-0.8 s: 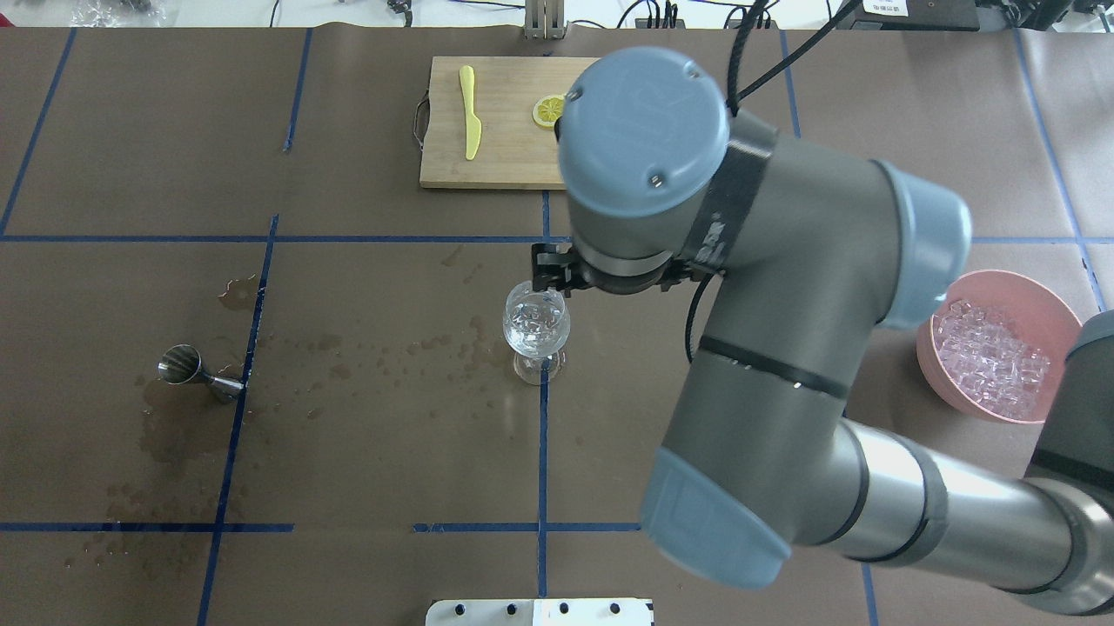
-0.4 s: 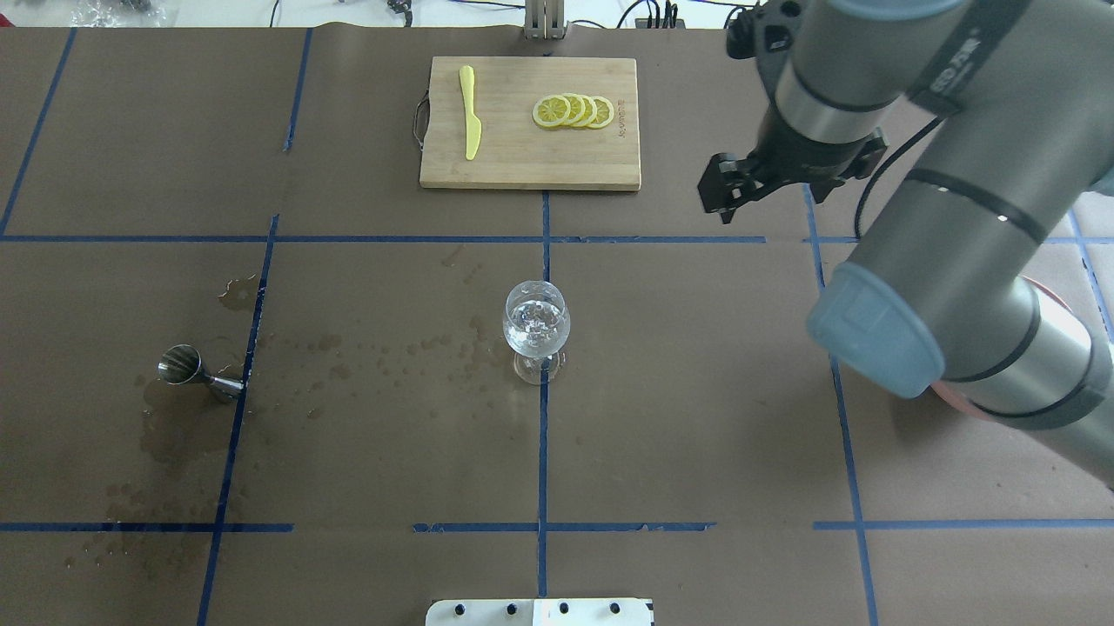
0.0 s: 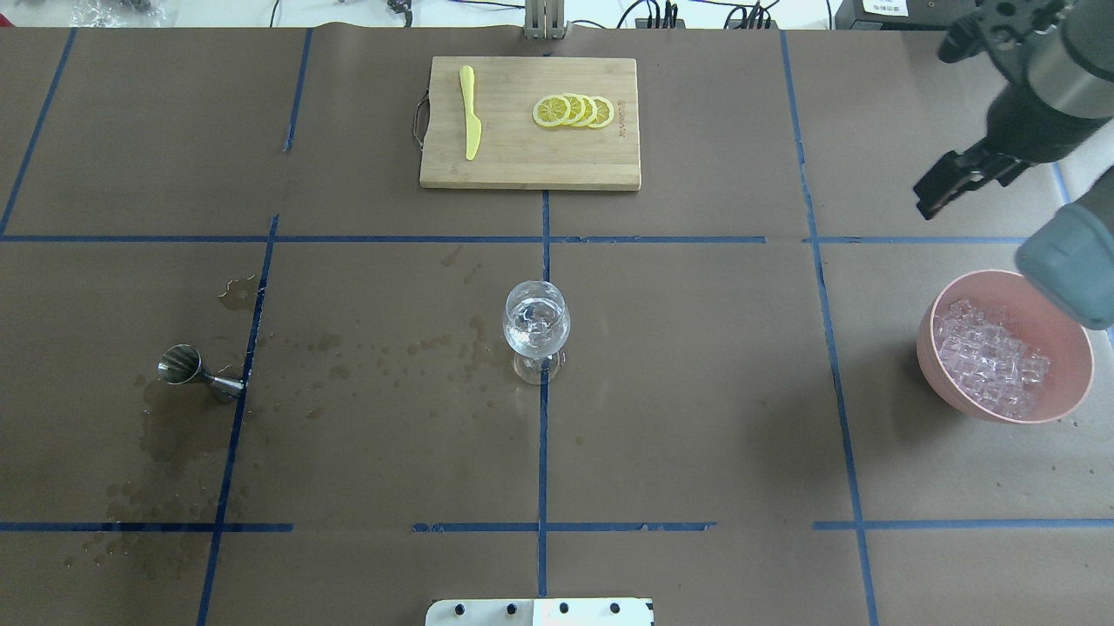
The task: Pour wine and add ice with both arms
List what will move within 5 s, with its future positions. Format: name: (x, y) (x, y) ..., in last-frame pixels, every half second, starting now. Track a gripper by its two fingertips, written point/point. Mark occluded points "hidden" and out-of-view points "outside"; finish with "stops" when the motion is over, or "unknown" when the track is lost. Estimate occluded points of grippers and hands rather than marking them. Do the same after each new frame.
robot's right gripper: (935, 213)/(1005, 182) outside outside outside outside outside outside outside outside stops

